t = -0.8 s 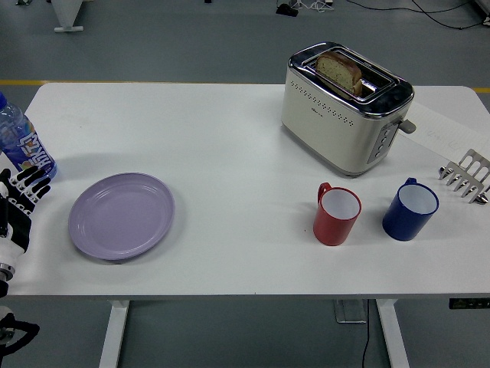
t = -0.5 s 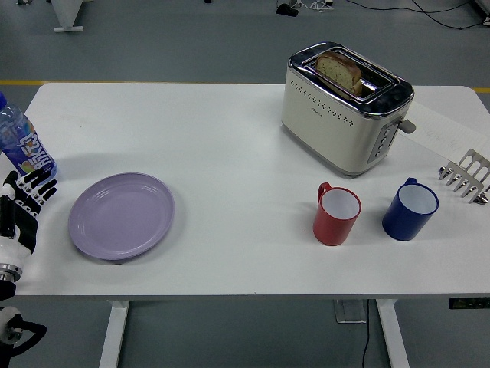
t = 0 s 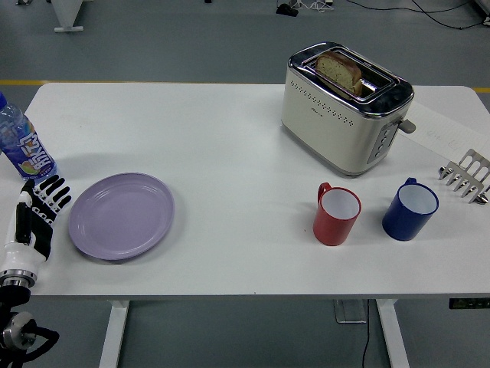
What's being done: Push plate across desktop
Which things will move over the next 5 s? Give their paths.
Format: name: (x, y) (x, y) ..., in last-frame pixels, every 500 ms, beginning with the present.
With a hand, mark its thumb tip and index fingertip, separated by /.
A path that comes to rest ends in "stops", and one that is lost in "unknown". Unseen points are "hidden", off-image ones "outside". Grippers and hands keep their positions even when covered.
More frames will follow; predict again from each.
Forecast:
purple plate: (122, 216) (122, 216) (129, 218) (141, 220) (152, 223) (170, 225) (185, 228) (200, 232) (217, 238) (229, 244) (229, 244)
black and white robot hand: (31, 181)/(57, 177) (43, 183)/(68, 179) (58, 179)/(83, 176) (71, 176)/(96, 171) (86, 179)/(109, 175) (104, 178)/(128, 175) (122, 178)/(146, 175) (140, 181)/(163, 179) (155, 181)/(180, 179) (169, 183)/(194, 182) (119, 158)/(144, 155)

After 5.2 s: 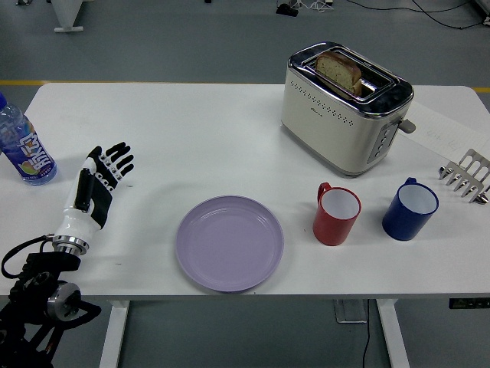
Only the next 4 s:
black and white robot hand: (99, 148)/(124, 144) (25, 149)/(54, 148) (21, 153)/(50, 153) stops

